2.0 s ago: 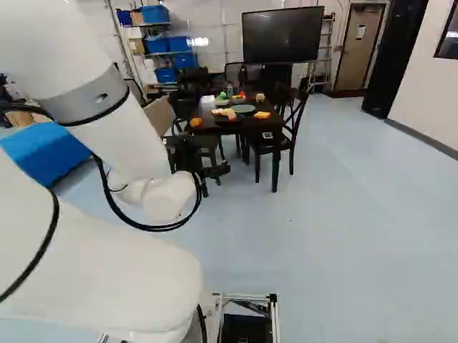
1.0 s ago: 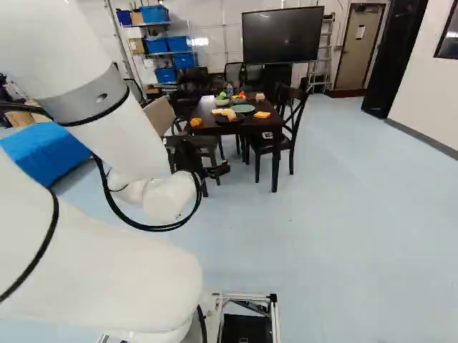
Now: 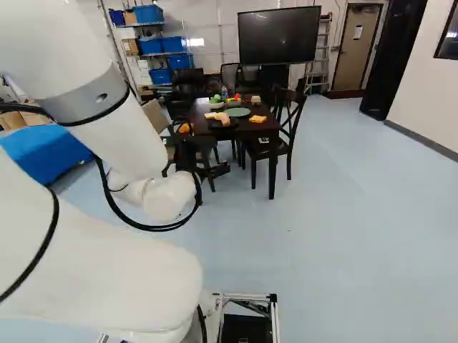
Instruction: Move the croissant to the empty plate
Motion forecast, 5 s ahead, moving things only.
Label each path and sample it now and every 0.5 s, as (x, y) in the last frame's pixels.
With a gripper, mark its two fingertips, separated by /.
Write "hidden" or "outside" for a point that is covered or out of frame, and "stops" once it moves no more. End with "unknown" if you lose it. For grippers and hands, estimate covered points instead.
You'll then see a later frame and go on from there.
golden croissant: (186, 128) (179, 132) (179, 136) (177, 144) (173, 152) (166, 159) (162, 166) (160, 169) stops
black gripper with orange fingertips: (229, 166)/(217, 141) (229, 166)/(217, 141) (229, 166)/(217, 141) (229, 166)/(217, 141) (229, 166)/(217, 141) (229, 166)/(217, 141) (229, 166)/(217, 141) (228, 165)/(215, 139) (227, 160)/(211, 136) (224, 156)/(205, 134) (220, 153)/(197, 132)

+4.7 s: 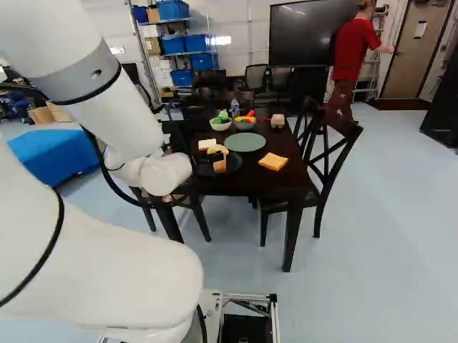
black gripper with orange fingertips: (223, 155)/(202, 133) (218, 151)/(193, 132) (213, 148)/(184, 131) (207, 147)/(174, 131) (199, 146)/(163, 134) (190, 147)/(152, 137) (183, 148)/(145, 141) (179, 149)/(141, 144) (174, 150)/(137, 147) (174, 151)/(137, 149) (173, 153)/(139, 151)

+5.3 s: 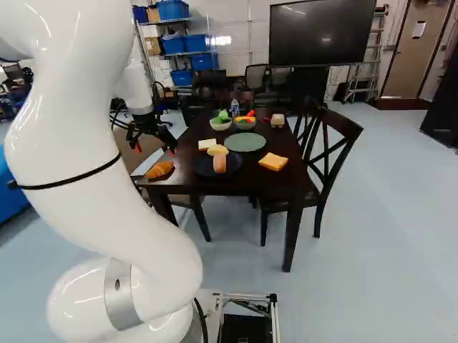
black gripper with orange fingertips: (173, 154)/(140, 152) (171, 155)/(140, 152) (165, 156)/(140, 152) (167, 159)/(142, 154) (168, 161)/(143, 157) (171, 162)/(147, 159) (172, 165)/(149, 162) (171, 167)/(150, 163) (170, 168)/(153, 164) stops

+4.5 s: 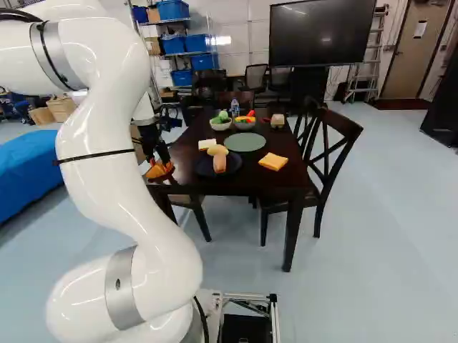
golden croissant: (159, 170) (159, 167) (160, 164) (165, 156) (175, 147) (185, 139) (193, 131) (203, 129) (212, 126) (222, 124) (233, 123)
black gripper with orange fingertips: (169, 169)/(155, 166) (170, 166)/(155, 162) (170, 162)/(156, 159) (175, 155)/(161, 151) (185, 146)/(171, 142) (193, 136)/(180, 133) (202, 129)/(188, 126) (211, 127)/(198, 123) (221, 124)/(208, 120) (230, 122)/(218, 118) (241, 122)/(228, 117)

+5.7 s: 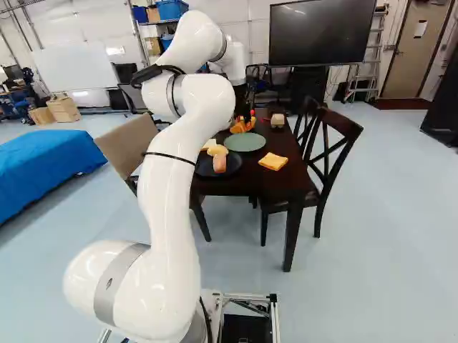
golden croissant: (243, 126) (244, 132) (245, 137) (245, 140) stops
black gripper with orange fingertips: (250, 126)/(238, 121) (251, 132)/(239, 128) (252, 138)/(240, 133) (253, 139)/(238, 135) (255, 138)/(235, 132) (253, 135)/(234, 128) (251, 131)/(232, 123) (249, 128)/(230, 119) (247, 123)/(228, 114) (245, 120)/(225, 112) (245, 119)/(224, 111)

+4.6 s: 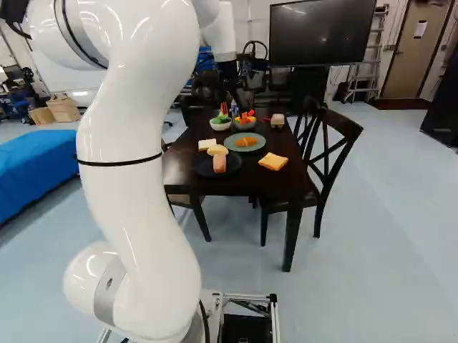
golden croissant: (245, 142) (245, 142) (246, 140) (247, 137) (248, 134) (249, 129) (250, 125) (251, 121) stops

